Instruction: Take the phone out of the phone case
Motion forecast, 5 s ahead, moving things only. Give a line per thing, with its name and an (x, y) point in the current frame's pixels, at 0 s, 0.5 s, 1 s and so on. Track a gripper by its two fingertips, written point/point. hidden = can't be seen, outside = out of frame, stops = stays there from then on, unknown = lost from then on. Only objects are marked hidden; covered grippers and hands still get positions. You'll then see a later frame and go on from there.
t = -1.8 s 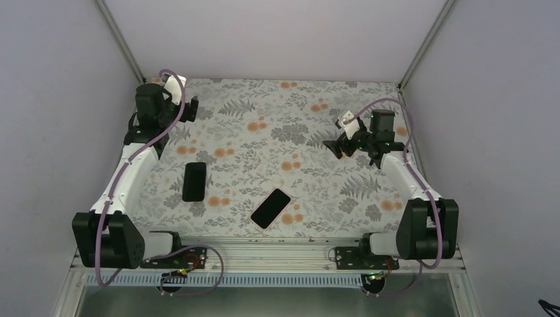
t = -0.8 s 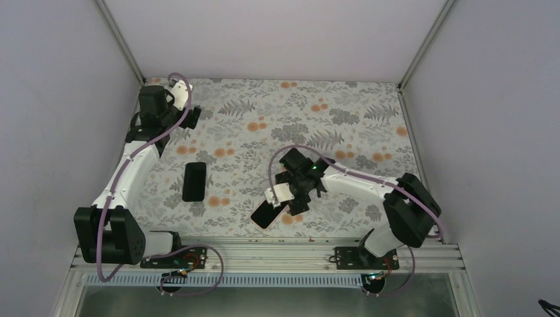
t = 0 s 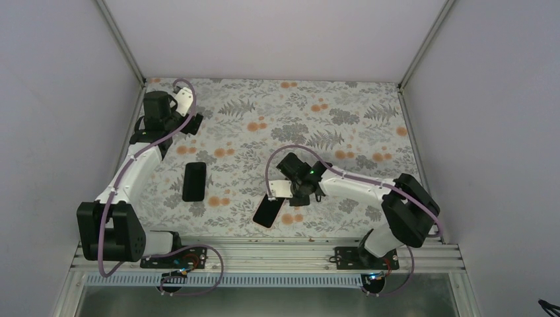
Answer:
blue-edged phone with black screen: (270, 208) (267, 206) (259, 204) stops
pink phone case: (270, 208) (267, 206) (259, 204) stops
robot's left gripper: (173, 100)/(200, 114) (173, 100)/(200, 114) (170, 101)/(196, 116) (175, 106)/(201, 120) (176, 109)/(201, 123) (176, 110)/(201, 124) (177, 113)/(202, 126) stops
robot's right gripper: (289, 195)/(289, 194) (286, 204)/(286, 203) (251, 183)/(251, 176) (255, 196)/(259, 171) (244, 201)/(257, 176) (244, 208)/(258, 185) (250, 216)/(264, 192) (251, 219)/(264, 196) (252, 215)/(265, 192) stops

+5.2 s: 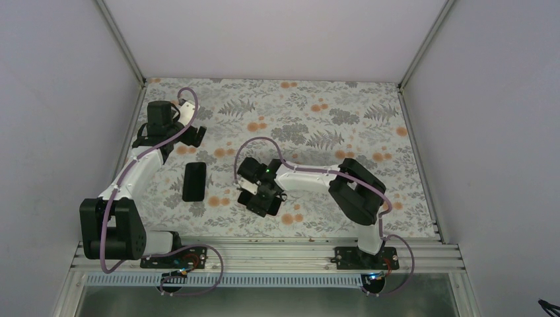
blue-edged phone with black screen: (260, 202) (260, 202) (263, 191) (261, 172) (258, 166) (253, 158) (253, 157) (254, 156) (259, 135) (264, 138) (269, 145)
pink phone case: (260, 202) (260, 202) (263, 191) (261, 172) (258, 166) (253, 158) (253, 157) (254, 156) (259, 134) (264, 137) (269, 144)
robot's left gripper: (181, 115)/(205, 129) (185, 119)/(208, 134) (215, 128)/(229, 141) (234, 142)/(243, 149) (239, 147)/(245, 151) (245, 148)/(249, 151) (246, 151)/(247, 152) (246, 150)/(246, 151) (249, 133)/(249, 135) (252, 139)/(253, 142) (258, 143)/(258, 146)
robot's right gripper: (256, 211)/(267, 189) (257, 209)/(266, 191) (261, 199)/(271, 181) (257, 178)/(268, 160) (256, 171)/(268, 153) (250, 163)/(262, 145) (251, 161)/(263, 143) (250, 162)/(263, 142) (291, 150)/(300, 122) (301, 156)/(304, 137) (297, 153)/(297, 136)

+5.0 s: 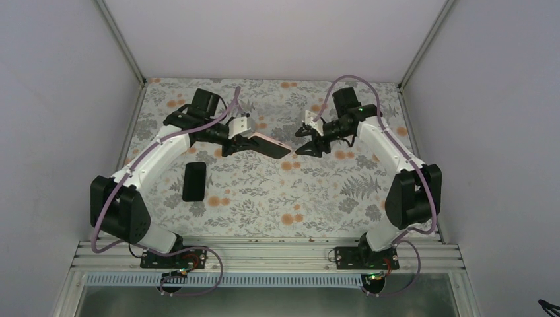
blue-edged phone with black screen: (270, 145) (271, 148) (271, 147) (272, 148) (277, 154) (277, 152) (277, 151) (277, 150) (277, 149) (277, 148) (282, 159)
pink phone case: (270, 144) (271, 147) (271, 146) (272, 148) (277, 153) (277, 151) (277, 151) (277, 149) (277, 148) (277, 147) (282, 159)
robot's left gripper: (258, 143)/(258, 146) (260, 146)/(260, 148) (261, 146)/(261, 149) (260, 145)/(260, 148) (266, 150)/(265, 152) (267, 149)/(266, 151) (267, 149)/(267, 152) (267, 148)/(267, 151) (267, 147)/(267, 150) (268, 147)/(268, 150) (271, 155)/(270, 158)
robot's right gripper: (297, 152)/(297, 135) (294, 157)/(293, 142) (294, 155)/(293, 141) (294, 148)/(294, 135) (298, 148)/(300, 132) (303, 161)/(304, 145) (299, 159)/(299, 144) (297, 157)/(299, 144) (298, 155)/(299, 142) (299, 154)/(300, 141) (302, 146)/(304, 133)

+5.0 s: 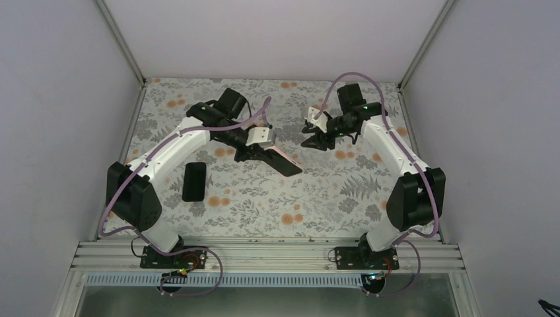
blue-edged phone with black screen: (283, 160) (280, 156) (283, 155) (283, 154) (283, 153) (282, 154) (281, 153) (287, 133) (294, 103) (286, 89) (284, 89)
pink phone case: (283, 159) (280, 155) (283, 154) (283, 153) (283, 152) (283, 154) (282, 152) (288, 132) (295, 103) (287, 89) (285, 89)
robot's left gripper: (271, 156)/(271, 159) (269, 153)/(268, 155) (270, 151)/(270, 154) (270, 151)/(270, 153) (270, 150)/(270, 152) (273, 152)/(272, 154) (272, 152)/(272, 154) (273, 119)/(275, 135) (281, 108)/(290, 125) (285, 107)/(297, 120) (277, 98)/(290, 108)
robot's right gripper: (302, 145)/(304, 132) (307, 158)/(308, 142) (307, 165)/(307, 150) (306, 163)/(306, 150) (304, 159)/(305, 146) (296, 159)/(298, 145) (286, 158)/(286, 146) (283, 146)/(283, 144) (301, 109)/(302, 108) (289, 96)/(291, 96) (288, 99)/(290, 98)

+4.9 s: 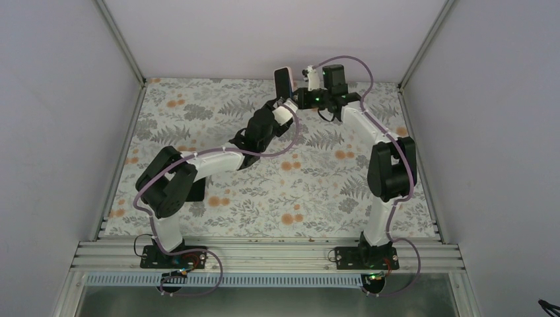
blue-edged phone with black screen: (284, 88) (284, 91) (285, 90) (287, 88) (284, 90) (287, 85) (285, 85) (291, 86) (287, 87) (268, 96) (244, 125)
pink phone case: (285, 88) (285, 91) (286, 90) (288, 88) (285, 90) (288, 85) (286, 85) (292, 86) (297, 94) (305, 118) (314, 152)
robot's left gripper: (278, 100)/(290, 110) (281, 98)/(293, 108) (282, 100)/(294, 111) (282, 100)/(294, 109) (275, 96)/(289, 106) (274, 89)/(288, 100) (276, 89)/(286, 98) (286, 96)/(289, 99) (284, 100)/(287, 104) (231, 71)/(232, 71) (248, 116)/(249, 117)
robot's right gripper: (288, 97)/(290, 97) (288, 100)/(289, 100) (288, 99)/(289, 99) (290, 97)/(292, 97) (287, 101)/(288, 101) (287, 97)/(289, 97) (286, 98)/(286, 97) (291, 101)/(292, 100) (294, 106)/(295, 106) (324, 129)/(325, 129) (319, 160)/(320, 160)

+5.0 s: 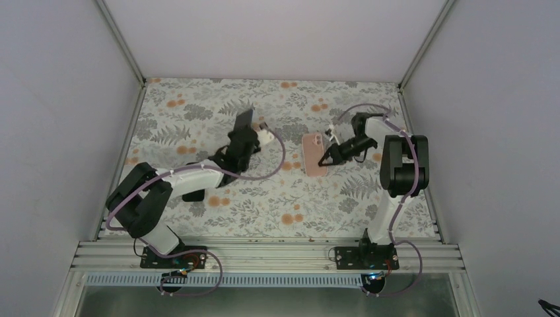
blue-edged phone with black screen: (242, 127) (249, 157) (252, 164) stops
pink phone case: (314, 154) (310, 174) (310, 178) (310, 179) hidden (310, 179) hidden (310, 179) (310, 179) hidden hidden
all-black phone: (194, 181) (194, 181) (194, 181) (194, 181) (194, 181) (194, 179) (203, 174) (216, 175) stops
robot's left gripper: (249, 124)/(250, 125) (258, 158)/(260, 171) (275, 152)/(278, 180) (184, 116)/(184, 117) (191, 149)/(192, 149) (194, 152)/(195, 152) (193, 156)/(193, 156) (189, 165)/(195, 172) (167, 143)/(187, 156) stops
robot's right gripper: (320, 165)/(320, 165) (320, 180)/(321, 181) (322, 166)/(336, 161) (254, 185)/(253, 183) (205, 207)/(205, 206) (197, 201)/(197, 200) (225, 181)/(225, 181) (230, 181)/(235, 158) (226, 184)/(227, 161) (225, 191)/(224, 167) (223, 186)/(223, 161)

